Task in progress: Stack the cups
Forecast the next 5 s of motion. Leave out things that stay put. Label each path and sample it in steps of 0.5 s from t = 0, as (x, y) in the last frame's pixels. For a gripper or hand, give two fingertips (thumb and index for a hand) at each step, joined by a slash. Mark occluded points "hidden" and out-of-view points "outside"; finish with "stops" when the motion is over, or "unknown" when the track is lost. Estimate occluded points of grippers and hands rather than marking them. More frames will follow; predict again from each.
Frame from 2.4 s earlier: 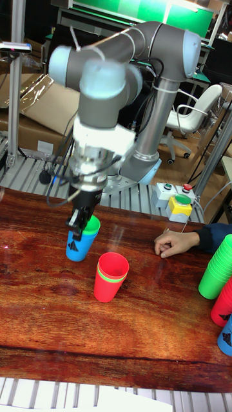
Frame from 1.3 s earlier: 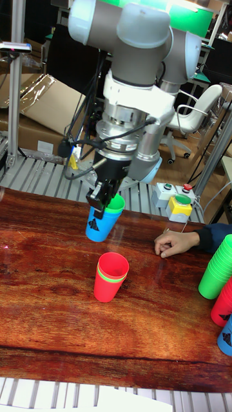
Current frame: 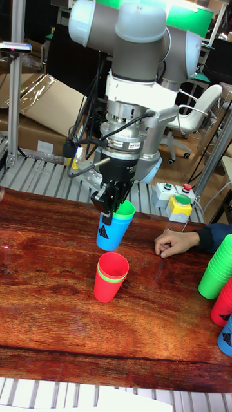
stack of blue and green cups: (115, 224) (119, 231) (123, 237) (126, 242) (125, 246) (121, 250) (117, 254) (115, 261) (113, 268) stops
robot gripper: (106, 224)/(109, 220) (111, 230)/(114, 226) (115, 236)/(118, 232) (119, 242)/(122, 238) (118, 246)/(121, 242) (114, 250)/(117, 247) (109, 251)/(112, 247) (106, 236)/(108, 233) (102, 222)/(104, 219) (128, 227)/(130, 225) (140, 231)/(143, 230)

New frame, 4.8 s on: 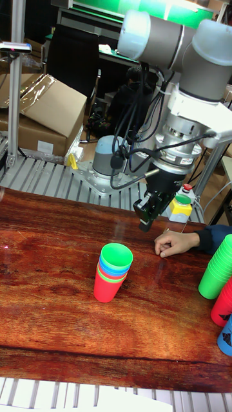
robot gripper: (143, 230)/(146, 228) (135, 233)/(138, 231) (127, 235)/(130, 234) (115, 235)/(118, 234) (91, 222)/(94, 221) (92, 221)/(95, 220) (93, 220)/(96, 219) (94, 219)/(97, 218) (111, 213)/(114, 213) (118, 212)/(121, 211) (118, 214)/(121, 214)
human hand: (162, 256)/(157, 254) (162, 256)/(157, 254) (161, 256)/(157, 254) (161, 256)/(157, 254) (161, 256)/(157, 254) (161, 256)/(157, 254) (161, 256)/(157, 254) (161, 256)/(157, 254) (161, 256)/(157, 254) (160, 254)/(157, 253) (160, 251)/(156, 252)

